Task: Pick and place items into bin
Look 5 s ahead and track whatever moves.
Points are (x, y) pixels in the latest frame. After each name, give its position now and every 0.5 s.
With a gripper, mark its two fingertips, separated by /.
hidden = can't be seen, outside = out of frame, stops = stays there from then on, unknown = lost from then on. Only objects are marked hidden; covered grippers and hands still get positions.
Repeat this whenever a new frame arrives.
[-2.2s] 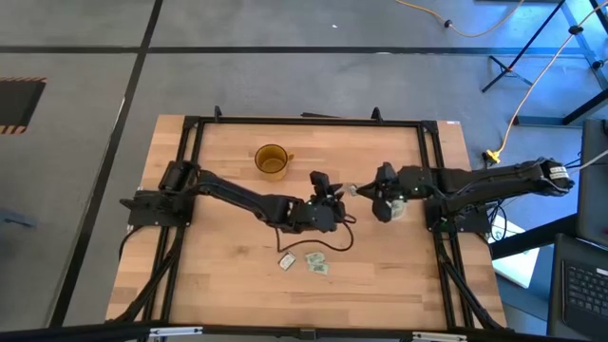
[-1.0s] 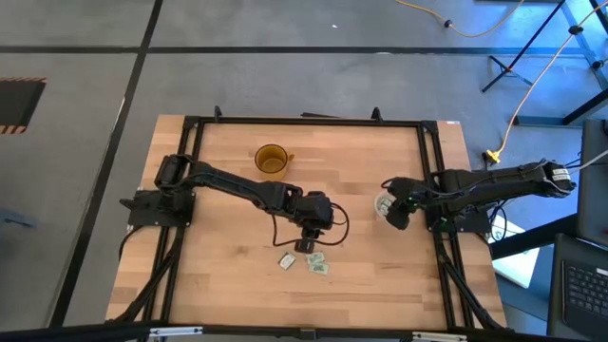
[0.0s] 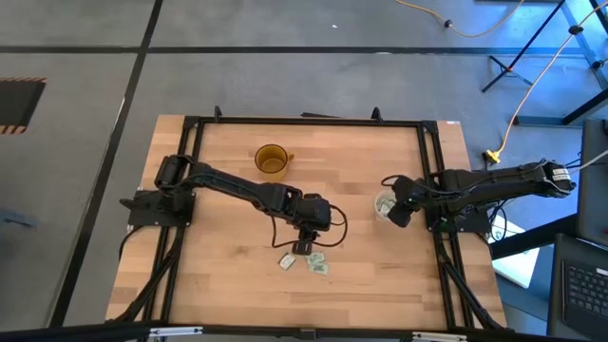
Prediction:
small white packet: (287, 261) hidden hidden hidden (286, 262) (286, 262) hidden (341, 190) (348, 189) stops
robot's left gripper: (320, 230)/(319, 235) (318, 230)/(317, 235) (299, 246)/(297, 252) (291, 251)/(289, 257) (288, 254)/(287, 257) (289, 249)/(289, 249) (314, 205)/(314, 205) (340, 183)/(340, 183) (345, 180)/(345, 180) (345, 180)/(345, 180) (346, 183)/(347, 186)
robot's right gripper: (395, 209)/(396, 207) (392, 205)/(397, 200) (386, 194)/(391, 188) (382, 193)/(386, 187) (382, 193)/(386, 187) (382, 193)/(386, 187) (364, 197)/(365, 189) (358, 198)/(358, 189) (351, 196)/(351, 187) (348, 192)/(349, 186) (350, 190)/(350, 189)

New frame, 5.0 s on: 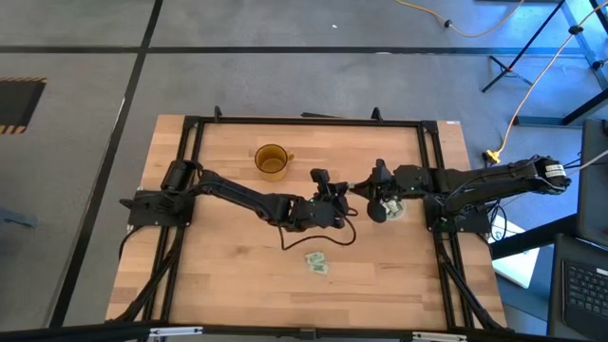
small white packet: (350, 187) (377, 196) (382, 200) (385, 203) stops
robot's left gripper: (346, 182)/(347, 185) (333, 207)/(333, 214) (327, 234)/(326, 241) (326, 235)/(324, 242) (325, 238)/(323, 244) (319, 237)/(317, 243) (315, 251)/(313, 257) (312, 254)/(309, 260) (309, 257)/(305, 262) (312, 255)/(308, 259) (311, 256)/(309, 258)
robot's right gripper: (349, 190)/(350, 189) (376, 197)/(376, 197) (390, 213)/(390, 213) (389, 211)/(389, 211) (388, 212)/(390, 210) (388, 205)/(390, 201) (385, 201)/(387, 198) stops

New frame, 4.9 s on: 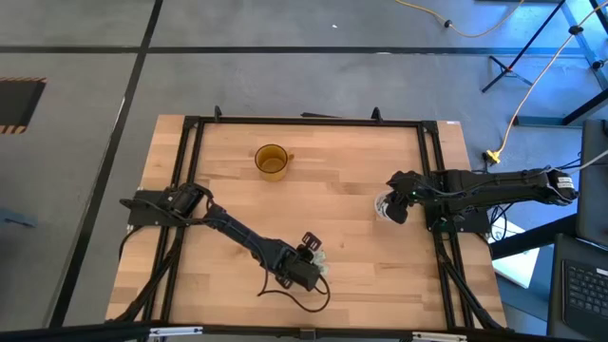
small green-white packet: (316, 256) (315, 252) hidden hidden hidden hidden (358, 213) (366, 210) (378, 206) stops
robot's left gripper: (311, 256)/(309, 259) (309, 254)/(309, 254) (320, 241)/(320, 241) (345, 226)/(345, 226) (348, 224)/(348, 224) (351, 218)/(351, 218) (355, 217)/(355, 217) (355, 215)/(355, 217) (339, 213)/(337, 220) (335, 220)/(332, 227) (331, 226)/(329, 233)
robot's right gripper: (384, 201)/(386, 198) (384, 202)/(386, 198) (374, 197)/(375, 192) (370, 215)/(368, 210) (364, 217)/(362, 212) (363, 217)/(361, 211) (363, 217)/(361, 211) (363, 215)/(363, 214) (385, 203)/(385, 203) (393, 208)/(393, 208) (392, 210)/(392, 210)

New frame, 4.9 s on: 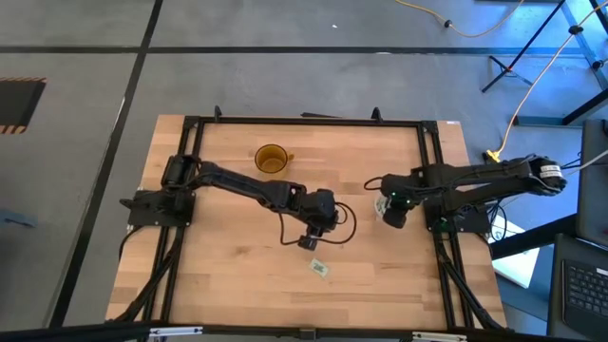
small green-white packet: (318, 268) (318, 268) (318, 268) (318, 268) (318, 268) (318, 267) (323, 239) (333, 198) (345, 191) (348, 191) hidden
robot's left gripper: (332, 224)/(329, 231) (330, 230)/(327, 237) (330, 233)/(326, 240) (322, 258)/(318, 264) (318, 257)/(315, 264) (314, 259)/(313, 261) (313, 252)/(313, 252) (327, 195)/(327, 196) (337, 189)/(337, 189) (340, 189)/(340, 189) (340, 189)/(341, 193)
robot's right gripper: (392, 210)/(392, 210) (392, 211)/(393, 210) (388, 205)/(392, 199) (383, 198)/(386, 192) (380, 198)/(383, 191) (380, 198)/(383, 191) (377, 198)/(380, 191) (357, 204)/(356, 196) (352, 198)/(352, 189) (352, 197)/(352, 190) (354, 194)/(354, 194)

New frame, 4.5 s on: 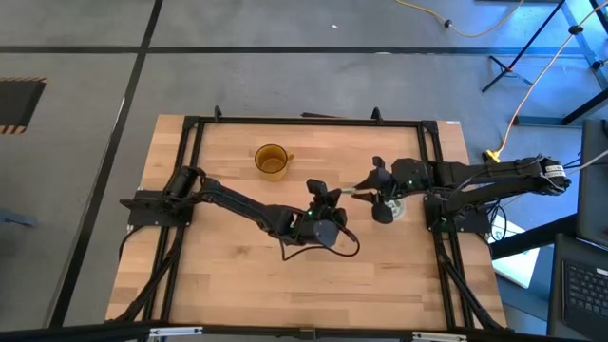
small green-white packet: (348, 191) hidden hidden hidden hidden (386, 202) stops
robot's left gripper: (340, 189)/(340, 189) (340, 189)/(341, 193) (324, 201)/(324, 209) (305, 200)/(305, 207) (302, 200)/(302, 207) (302, 199)/(302, 206) (293, 185)/(293, 191) (263, 164)/(263, 170) (242, 157)/(243, 162) (236, 153)/(238, 158) (237, 154)/(239, 159)
robot's right gripper: (352, 197)/(352, 190) (354, 194)/(354, 194) (390, 196)/(390, 196) (392, 211)/(392, 211) (392, 206)/(392, 206) (395, 207)/(395, 206) (391, 205)/(395, 200) (381, 184)/(384, 179) (382, 174)/(384, 168) (394, 173)/(395, 166) (393, 175)/(395, 167)

